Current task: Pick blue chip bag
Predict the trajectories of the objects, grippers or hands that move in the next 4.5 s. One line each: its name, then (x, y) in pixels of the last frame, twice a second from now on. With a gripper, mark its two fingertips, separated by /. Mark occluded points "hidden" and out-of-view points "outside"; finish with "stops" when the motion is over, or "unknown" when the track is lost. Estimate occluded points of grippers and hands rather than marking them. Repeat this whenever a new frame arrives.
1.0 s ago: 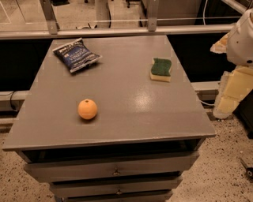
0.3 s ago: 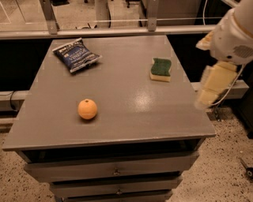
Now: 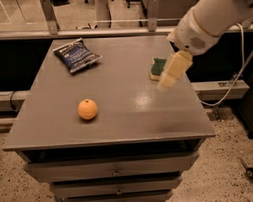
blue chip bag: (76, 55) (76, 55) (76, 55) (76, 55) (76, 55) (76, 55) (76, 54) (75, 53) (75, 50) (77, 37)
robot gripper: (162, 89)/(161, 84) (141, 79)/(140, 75) (133, 79)/(132, 75) (105, 68)/(105, 64) (89, 64)/(90, 61) (80, 65)/(80, 62) (77, 65)/(79, 65) (78, 62)/(80, 64) (81, 56)/(81, 58) (80, 40)/(81, 41)

